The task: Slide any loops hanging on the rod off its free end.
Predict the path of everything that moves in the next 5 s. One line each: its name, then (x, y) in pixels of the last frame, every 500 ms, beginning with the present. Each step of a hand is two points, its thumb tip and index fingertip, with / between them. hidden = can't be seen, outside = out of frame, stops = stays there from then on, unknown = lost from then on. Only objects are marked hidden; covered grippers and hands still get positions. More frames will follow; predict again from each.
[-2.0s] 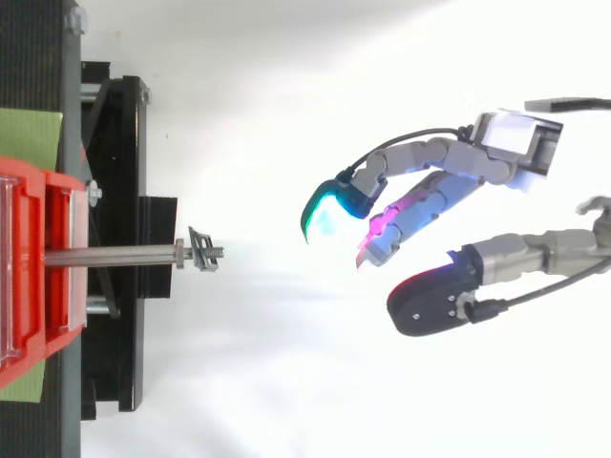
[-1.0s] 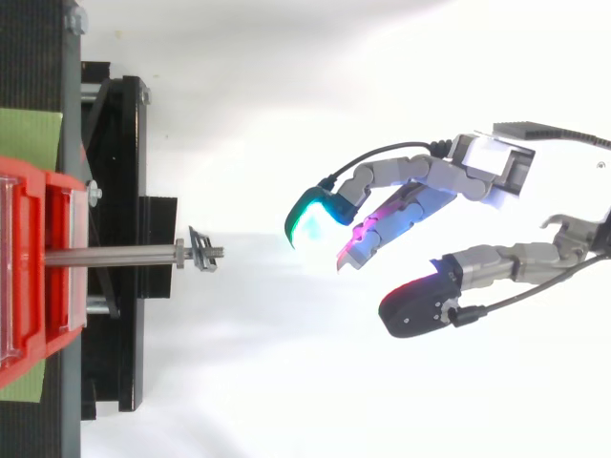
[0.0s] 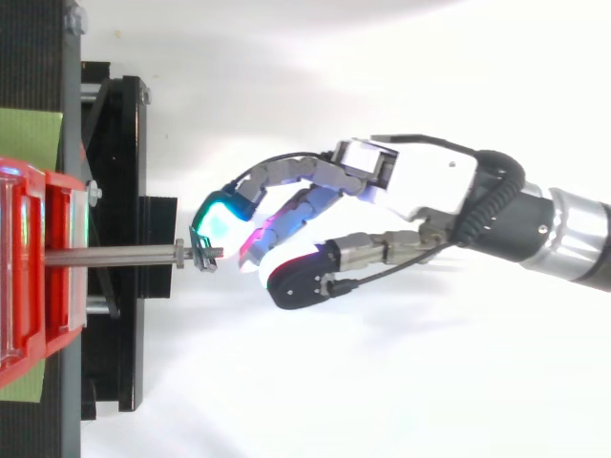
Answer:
black rectangular loop: (200, 249) (200, 249) (199, 250) (198, 250) (198, 251) (198, 252) (197, 253) (193, 257) (185, 248) (181, 252) (202, 249)
black rectangular loop: (202, 251) (202, 251) (202, 251) (201, 251) (200, 251) (200, 252) (200, 252) (198, 255) (196, 252) (198, 254) (221, 252)
black rectangular loop: (206, 253) (206, 253) (205, 252) (205, 252) (204, 252) (204, 253) (204, 253) (202, 253) (201, 251) (204, 255) (227, 254)
five-fingered robot hand: (262, 274)/(224, 256) (236, 286)/(184, 263) (227, 284)/(177, 262) (218, 282)/(170, 260) (213, 280)/(166, 260) (214, 278)/(168, 260) (214, 276)/(171, 260) (207, 274)/(175, 263) (204, 264)/(184, 272) (205, 263)/(192, 278) (230, 264)/(217, 276)

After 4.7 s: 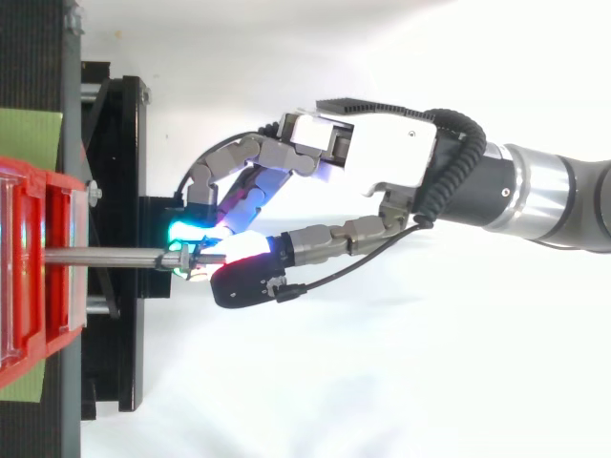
black rectangular loop: (180, 257) (216, 244) (254, 230) (279, 224) (284, 227) (288, 227) (296, 226) (290, 228) (268, 246) (263, 250) (263, 250)
black rectangular loop: (200, 257) (235, 248) (269, 238) (292, 232) (301, 238) (310, 247) (316, 252) stops
black rectangular loop: (206, 258) (240, 251) (274, 241) (296, 233) (305, 239) (314, 248) (320, 253) stops
five-fingered robot hand: (207, 265)/(195, 280) (245, 263)/(232, 274) (281, 254)/(270, 266) (304, 242)/(298, 260) (310, 246)/(305, 261) (313, 259)/(306, 263) (316, 269)/(307, 264) (315, 269)/(307, 264) (313, 266)/(310, 262) (310, 265)/(310, 260) (307, 261)/(309, 259)

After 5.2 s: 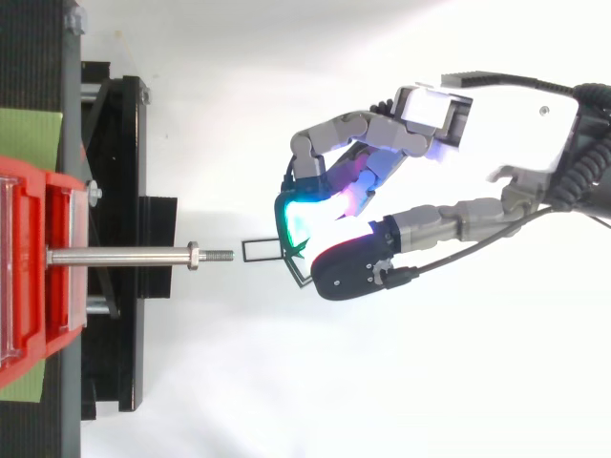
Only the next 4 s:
black rectangular loop: (319, 252) (312, 255) (314, 260) (320, 263) (327, 265) (335, 267) (327, 260) (308, 249) (289, 237)
black rectangular loop: (322, 255) (317, 258) (317, 262) (321, 266) (328, 269) (334, 272) stops
five-fingered robot hand: (305, 259)/(308, 259) (302, 266)/(303, 264) (302, 276)/(302, 270) (306, 279)/(306, 276) (313, 278)/(314, 280) (320, 277)/(322, 284) (323, 277)/(326, 286) stops

